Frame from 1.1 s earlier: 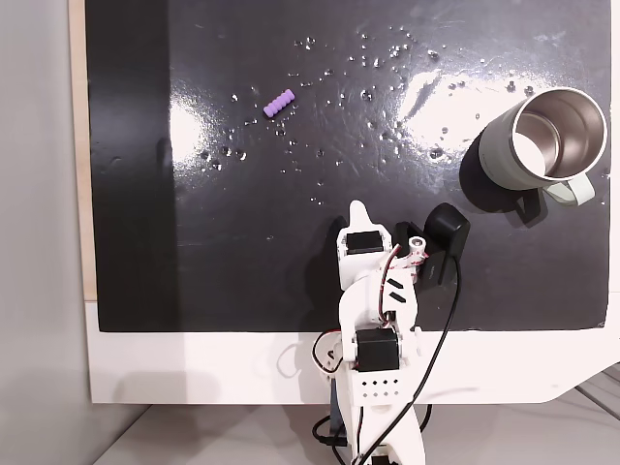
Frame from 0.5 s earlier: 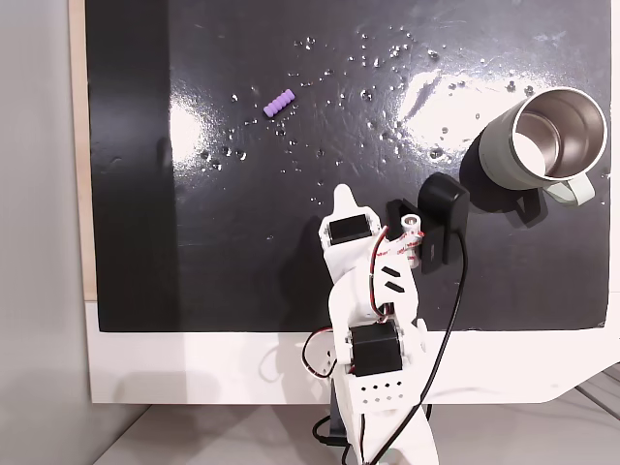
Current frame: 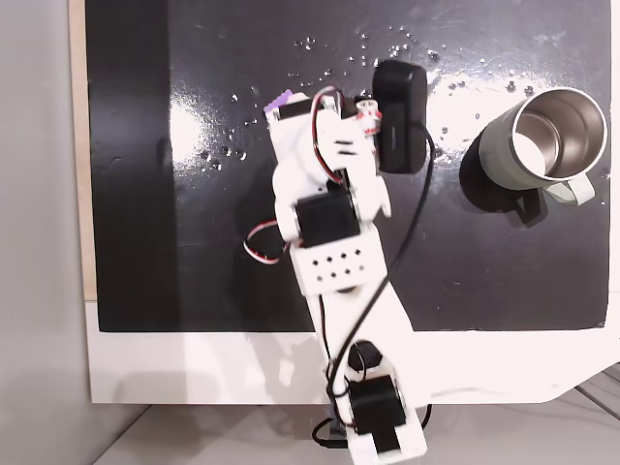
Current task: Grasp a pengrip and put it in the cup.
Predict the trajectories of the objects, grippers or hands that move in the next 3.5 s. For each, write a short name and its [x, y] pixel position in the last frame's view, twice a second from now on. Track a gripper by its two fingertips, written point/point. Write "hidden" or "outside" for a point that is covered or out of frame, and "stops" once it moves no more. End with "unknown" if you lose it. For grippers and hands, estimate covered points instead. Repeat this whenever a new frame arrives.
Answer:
purple pen grip: [279, 104] hidden hidden hidden hidden hidden hidden [563, 138]
gripper: [300, 111]/[300, 111] [285, 98]/[282, 83] [293, 110]/[290, 89] [291, 117]/[287, 99] [289, 118]/[289, 118] [304, 74]/[304, 73] [471, 88]/[471, 87] [561, 139]/[562, 138]

